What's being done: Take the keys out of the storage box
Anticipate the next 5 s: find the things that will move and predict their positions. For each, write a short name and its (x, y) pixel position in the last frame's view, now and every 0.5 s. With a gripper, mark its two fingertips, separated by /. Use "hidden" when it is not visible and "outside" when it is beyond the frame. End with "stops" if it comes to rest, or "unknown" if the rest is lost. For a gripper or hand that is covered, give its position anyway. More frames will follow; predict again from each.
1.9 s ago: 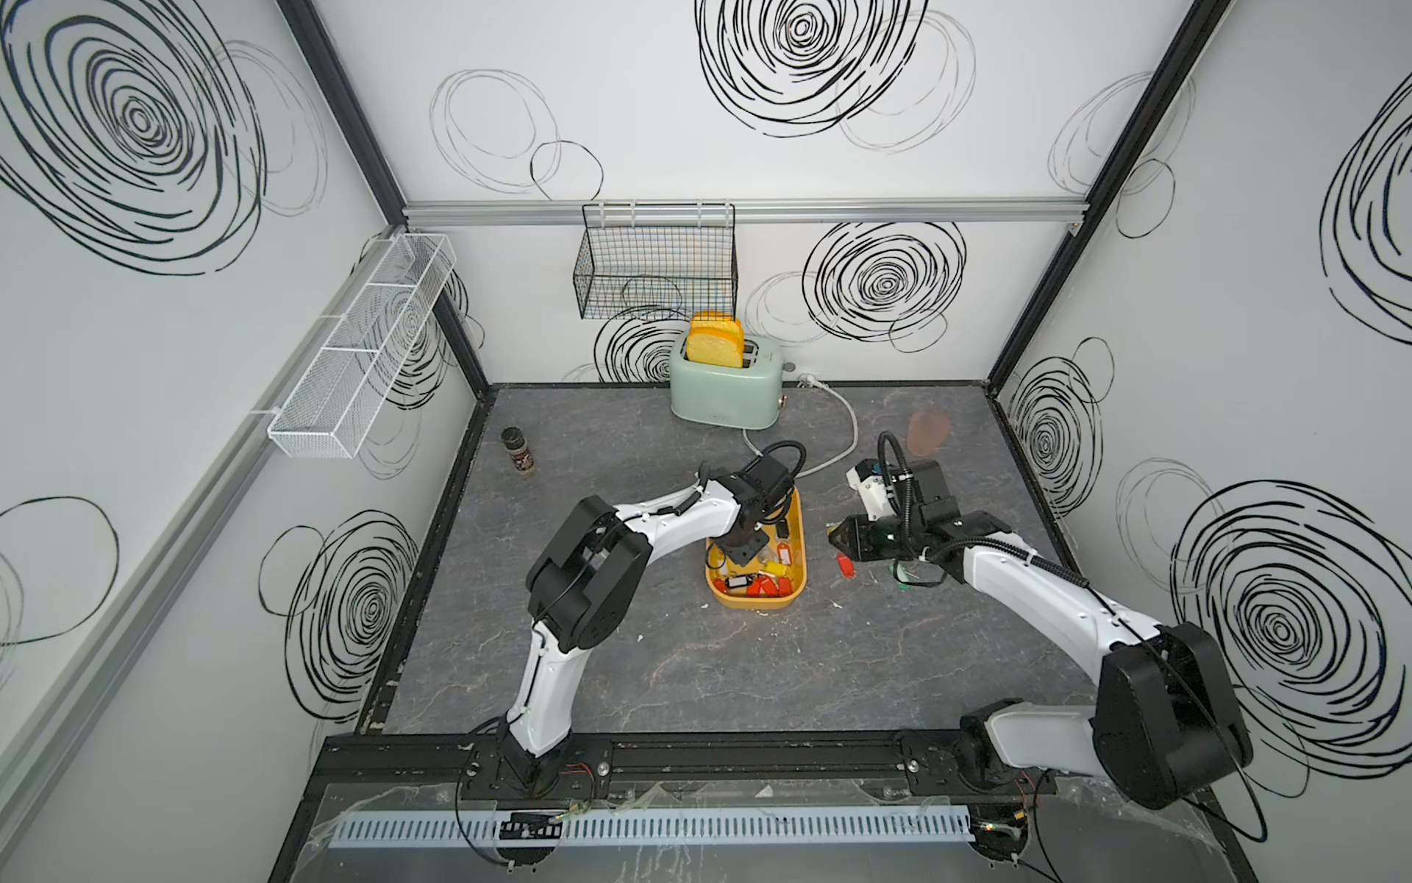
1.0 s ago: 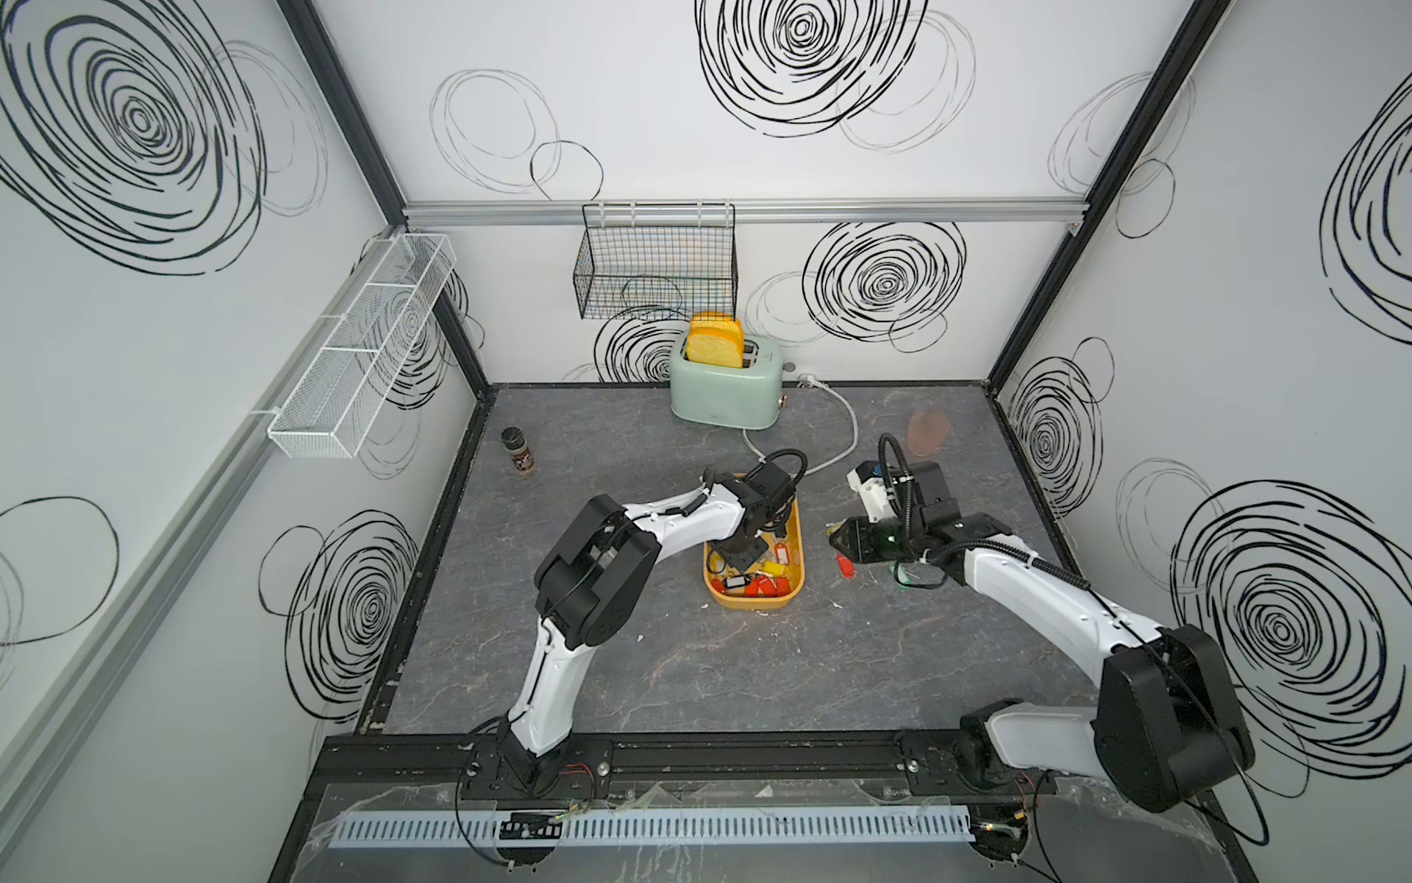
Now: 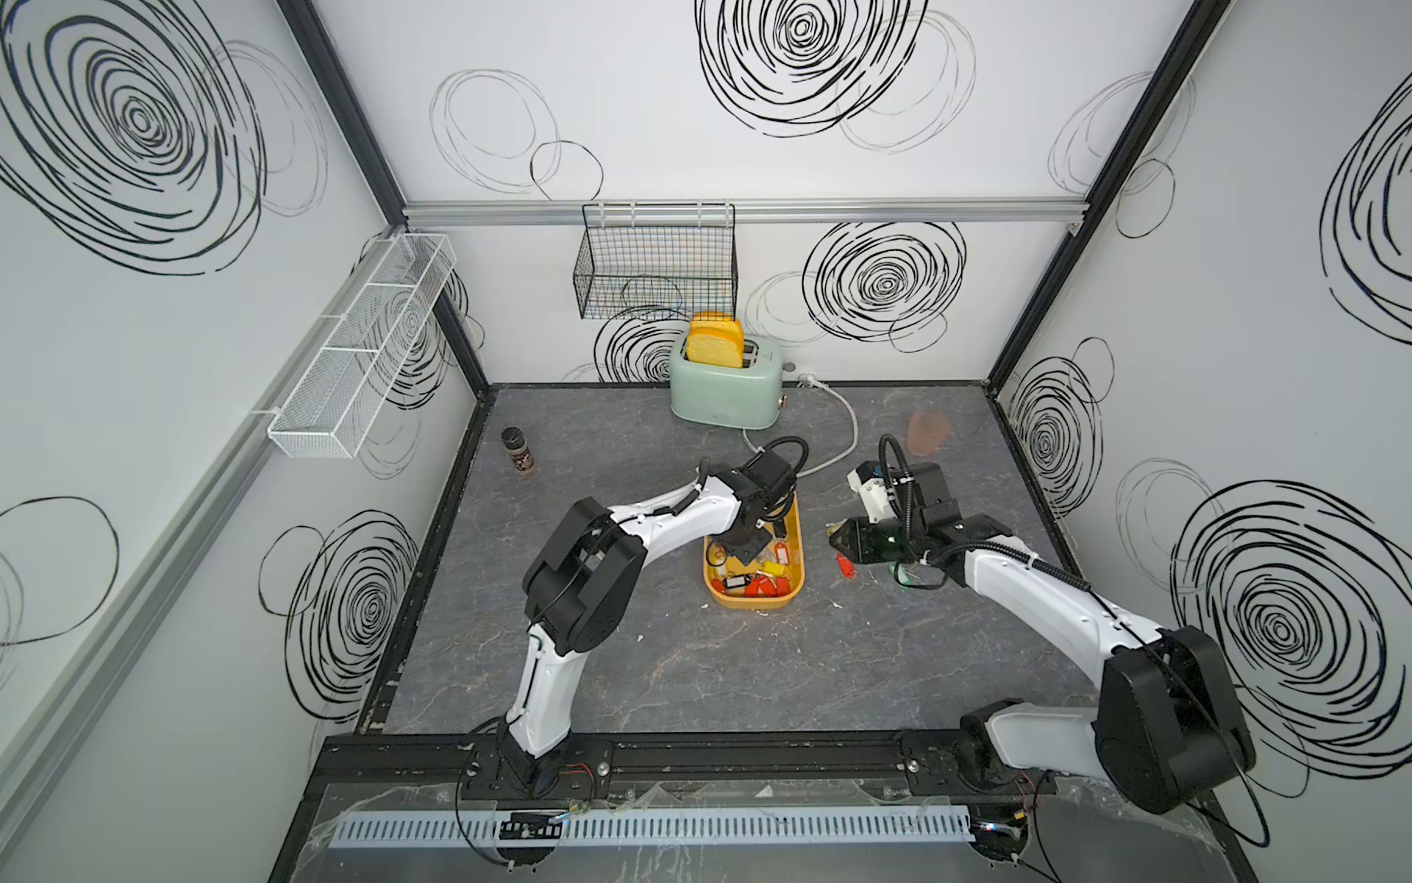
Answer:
key with red tag: (728, 563) (728, 563) (728, 563) hidden (728, 563) hidden hidden hidden hidden hidden (666, 530)
left gripper: (730, 554)/(741, 561) (728, 550)/(741, 558) (724, 561)/(737, 570) (723, 566)/(734, 573) (727, 564)/(734, 568) (704, 540)/(711, 544) (676, 514)/(683, 517) (660, 508)/(666, 510) (663, 523)/(672, 526) (670, 533)/(681, 537) (686, 521)/(699, 525)

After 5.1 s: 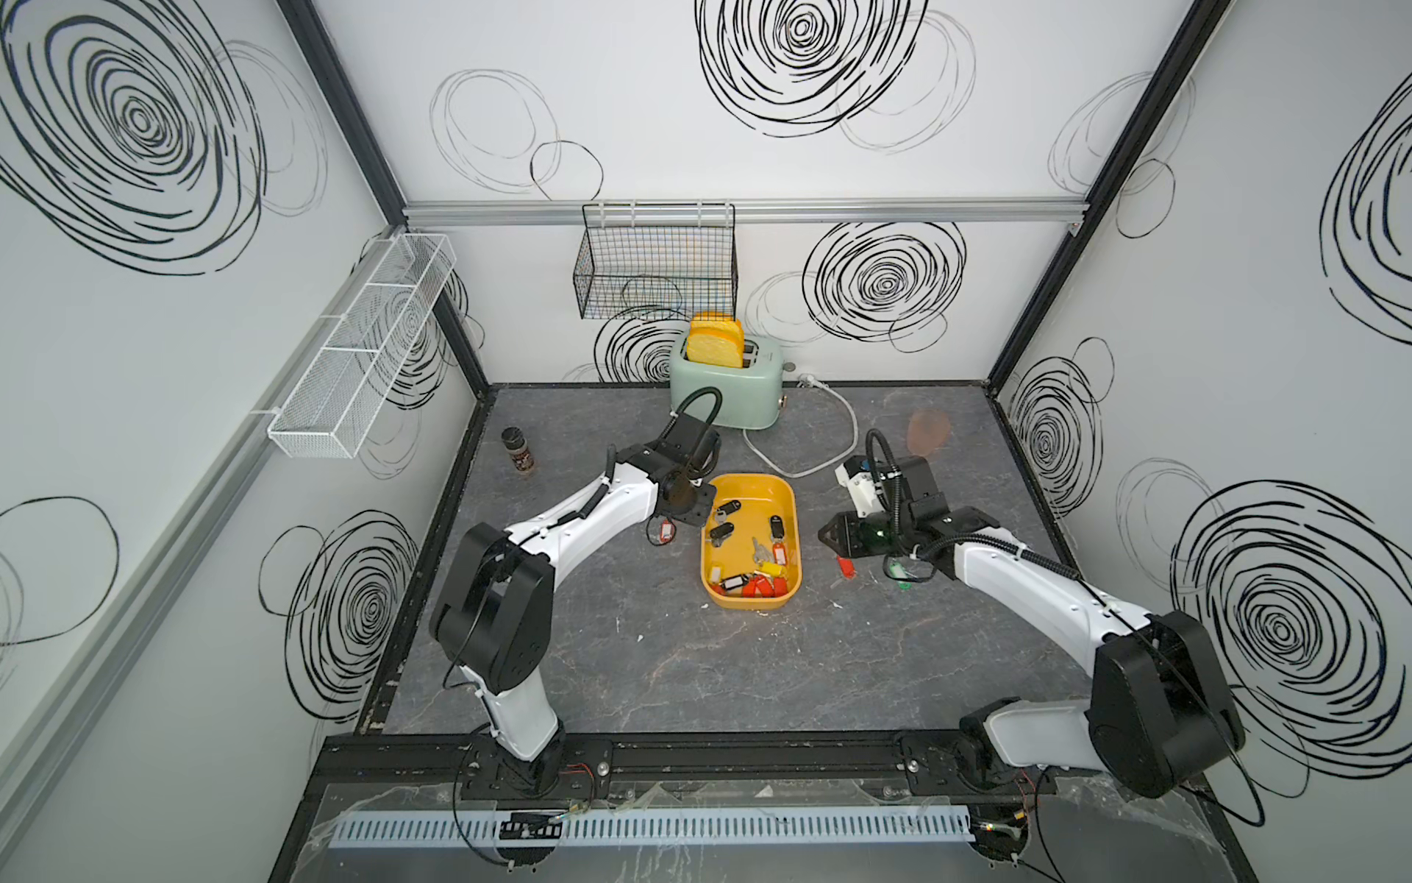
key with yellow tag: (761, 554) (761, 554) hidden hidden hidden hidden (761, 558) hidden hidden hidden (609, 534)
left gripper: (688, 519)/(702, 523) (730, 541)/(746, 545) (747, 560)/(760, 564) (752, 568)/(763, 573) (756, 566)/(763, 569) (759, 558)/(765, 560) (757, 544)/(763, 546) (713, 517)/(719, 519) (638, 510)/(645, 510) (608, 523)/(616, 523) (619, 536)/(632, 536)

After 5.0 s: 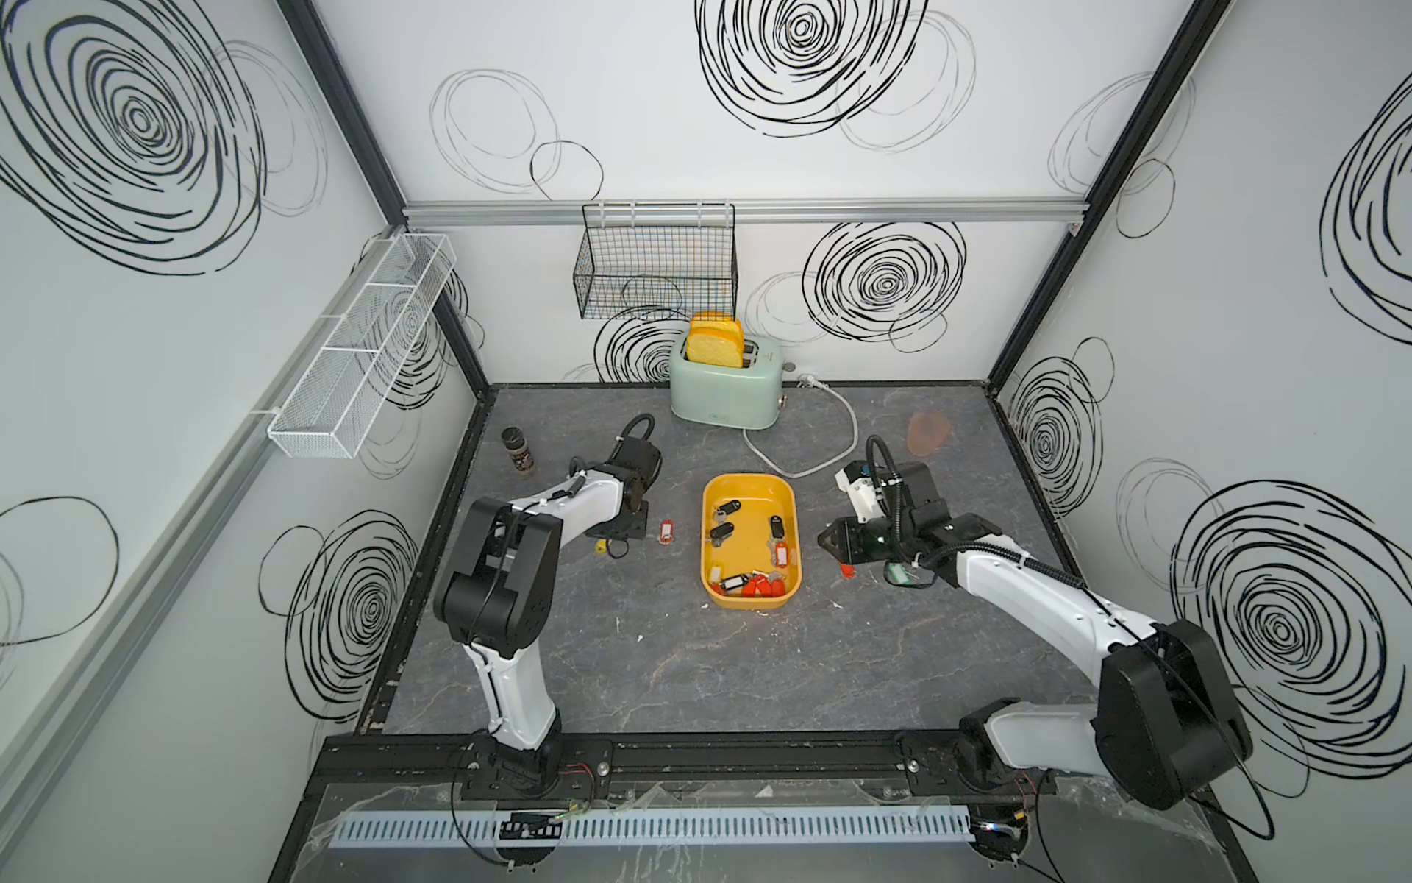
left gripper: (620, 536)/(633, 536) (654, 531)/(667, 533) (688, 525)/(702, 530) (719, 535)/(732, 539) (749, 544)/(763, 548) (769, 551)/(782, 555) (771, 553)/(783, 556) (774, 556)/(785, 558) (774, 555)/(782, 557) (777, 547)/(788, 551) (775, 543)/(788, 547)

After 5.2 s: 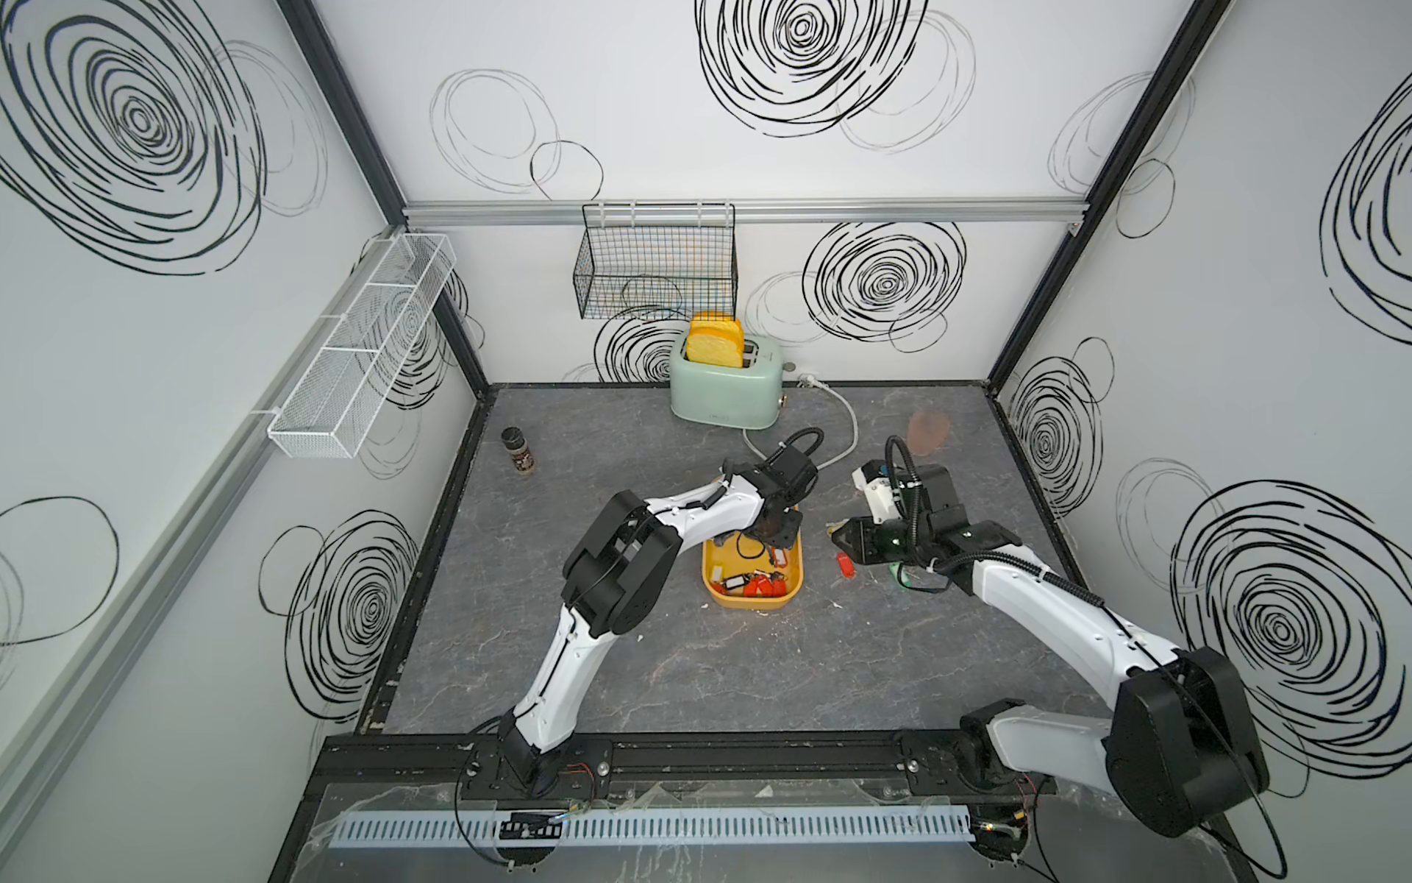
left gripper: (772, 543)/(785, 547) (777, 541)/(783, 543) (759, 522)/(766, 524) (699, 525)/(706, 527) (649, 557)/(656, 558) (650, 569)/(658, 570) (667, 560)/(677, 562) (684, 551)/(696, 555) (719, 556)/(732, 559) (751, 565)/(765, 563) (770, 570)/(785, 558)

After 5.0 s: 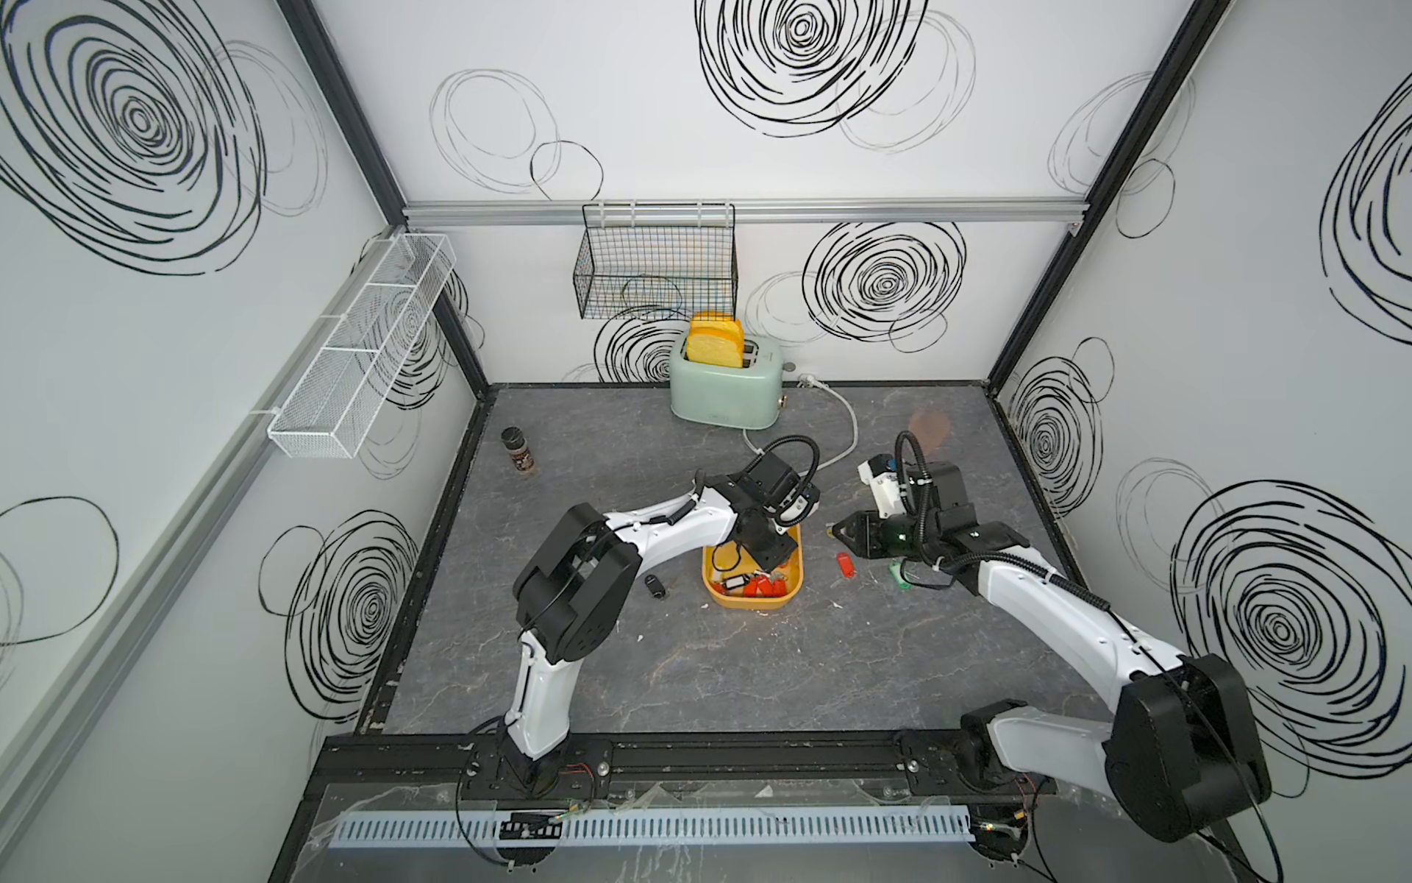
left gripper: (770, 570)/(785, 558) (772, 571)/(784, 562) (772, 568)/(781, 561) (770, 563)/(778, 558) (754, 541)/(761, 536) (690, 527)/(696, 523) (597, 546)/(604, 544) (589, 569)/(595, 567) (592, 587)/(602, 585) (603, 586)/(618, 583) (625, 571)/(631, 557)
right gripper: (832, 525)/(834, 536) (833, 527)/(836, 538) (834, 528)/(836, 539) (834, 528)/(836, 539) (832, 529)/(834, 540) (824, 534)/(827, 545) (821, 534)/(823, 545) (821, 533)/(823, 544) (821, 532)/(823, 543) (814, 528)/(816, 539) (782, 515)/(784, 526)

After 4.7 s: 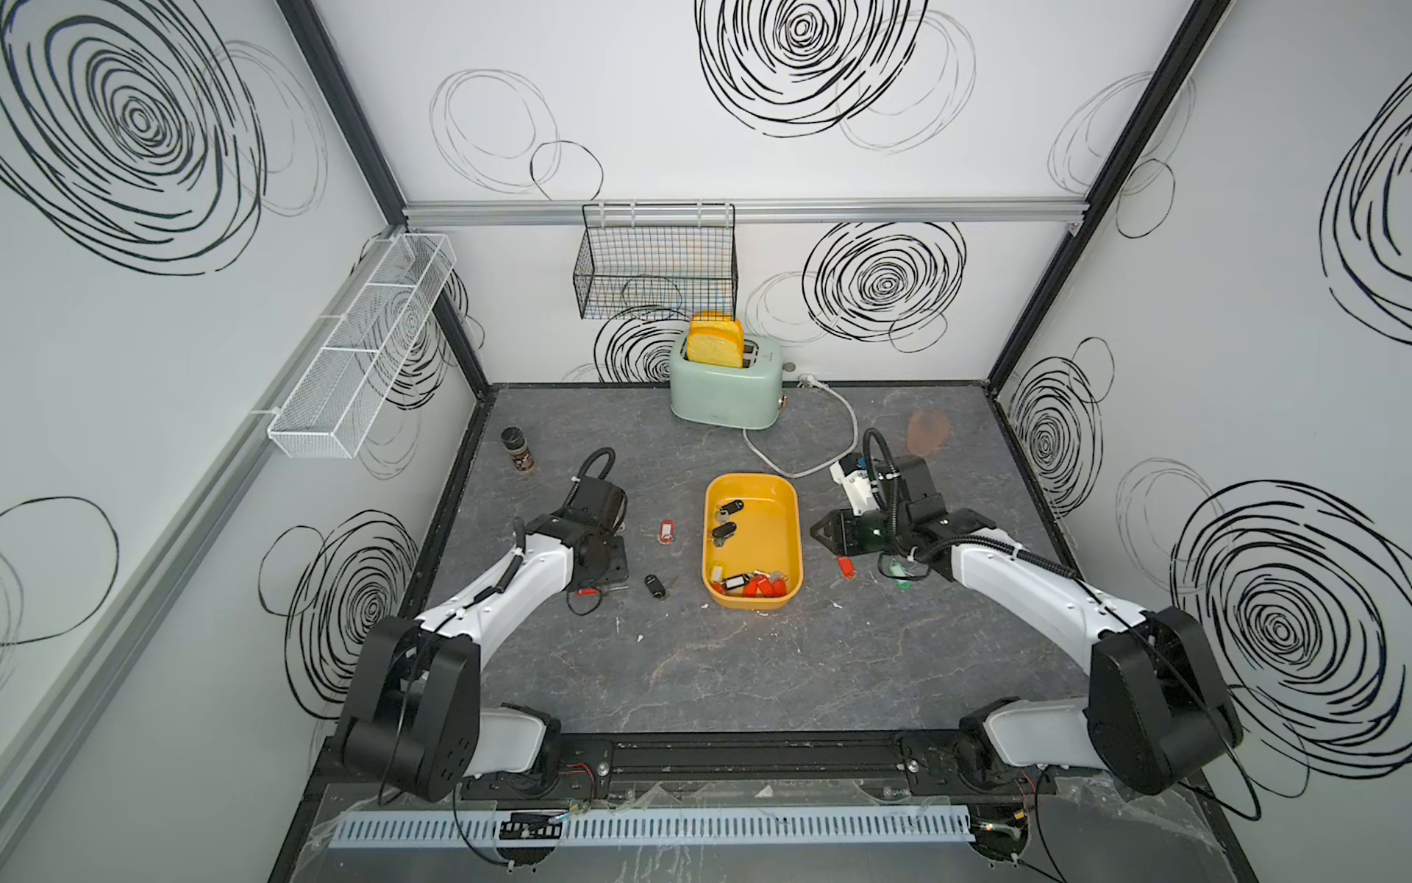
key with black tag: (728, 508) (728, 508) (728, 508) (728, 508) hidden hidden hidden (733, 516) (777, 518) (834, 543) hidden
left gripper: (607, 583)/(622, 578) (638, 563)/(638, 543) (660, 563)/(660, 545) (662, 563)/(662, 545) (662, 563)/(662, 545) (662, 563)/(662, 545) (662, 563)/(662, 545) (668, 563)/(668, 546) (687, 562)/(687, 547) (707, 561)/(707, 545) (710, 561)/(710, 545)
right gripper: (810, 525)/(812, 536) (763, 508)/(766, 519) (733, 499)/(737, 510) (718, 495)/(722, 508) (713, 502)/(719, 513) (714, 506)/(719, 514) (716, 509)/(721, 514) (729, 507)/(734, 512) (777, 512)/(781, 517) (843, 547)/(845, 553) (860, 578)/(863, 585)

